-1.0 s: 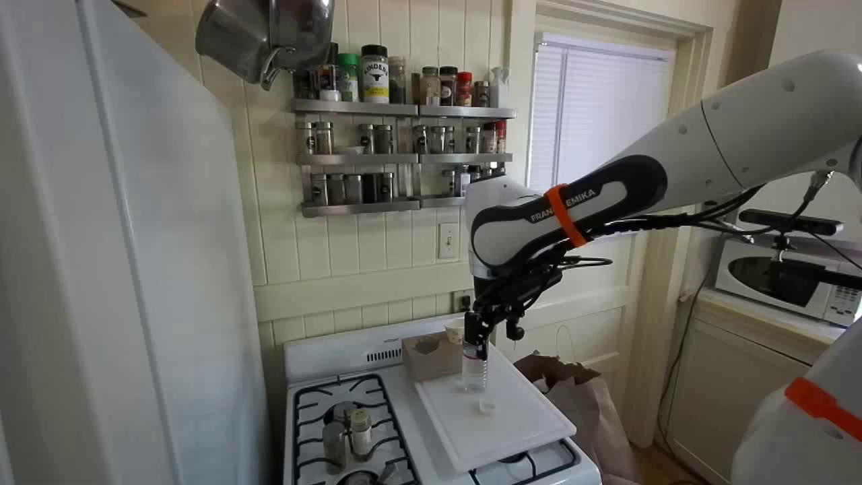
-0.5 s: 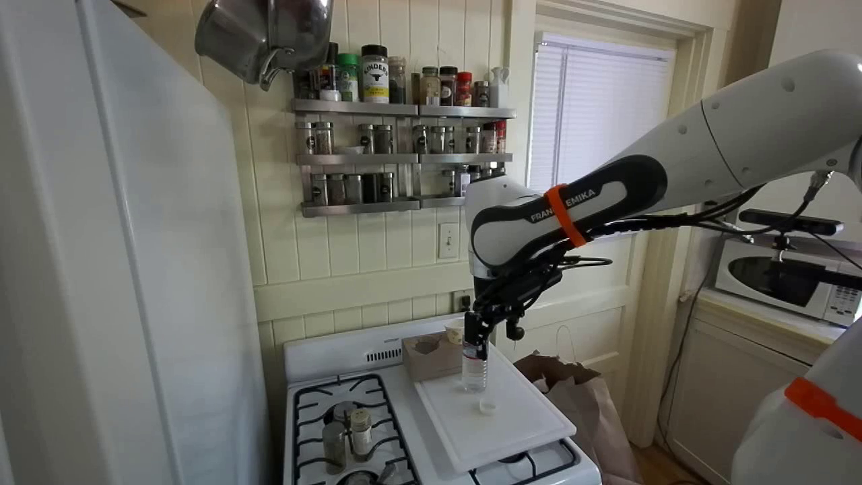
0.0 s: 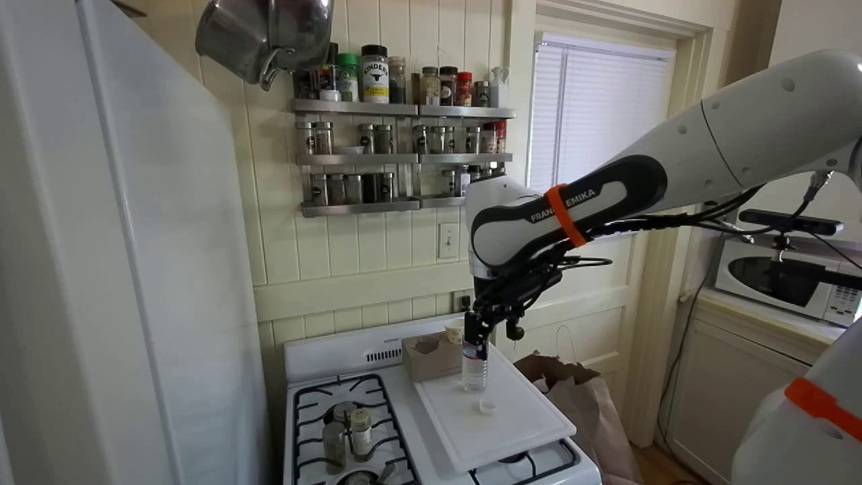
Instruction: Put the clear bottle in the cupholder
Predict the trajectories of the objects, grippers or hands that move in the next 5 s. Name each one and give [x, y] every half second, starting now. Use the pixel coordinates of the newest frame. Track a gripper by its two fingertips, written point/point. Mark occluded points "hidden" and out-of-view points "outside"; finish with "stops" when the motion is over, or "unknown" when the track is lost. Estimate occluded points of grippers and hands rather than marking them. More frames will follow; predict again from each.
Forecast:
gripper: [511, 339]/[484, 358] [511, 339]/[484, 358] [528, 321]/[501, 341] [529, 294]/[500, 305] [522, 287]/[495, 297] [503, 294]/[477, 305] [490, 305]/[465, 317] [488, 314]/[465, 324] [484, 319]/[469, 325] [480, 318]/[471, 321] [482, 307]/[473, 310]

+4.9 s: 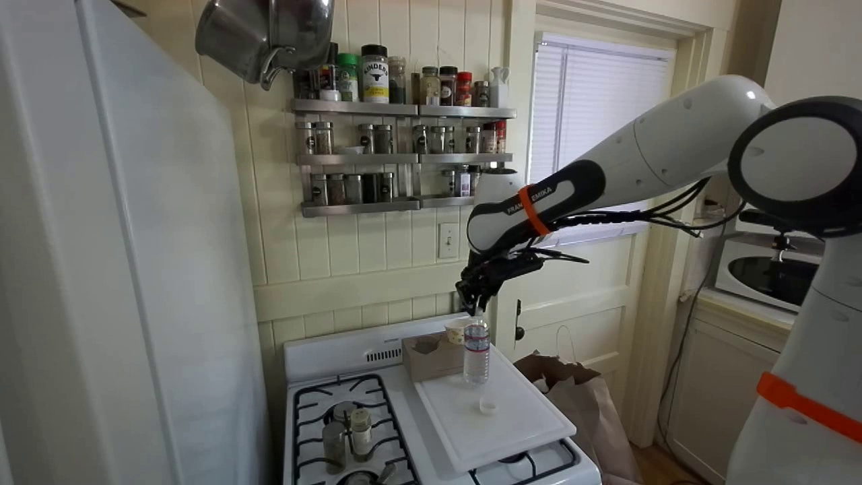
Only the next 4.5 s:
clear water bottle: [477, 348] [475, 298] [470, 279] [455, 277] [430, 285] [426, 306] [427, 315] [425, 325] [422, 335] [420, 344]
gripper: [481, 311]/[472, 315] [485, 261]/[475, 264] [479, 244]/[470, 247] [463, 243]/[454, 246] [436, 249]/[428, 252] [431, 270]/[423, 273] [430, 279]/[422, 282] [430, 285]/[422, 288] [424, 292]/[416, 296] [432, 293]/[413, 300]

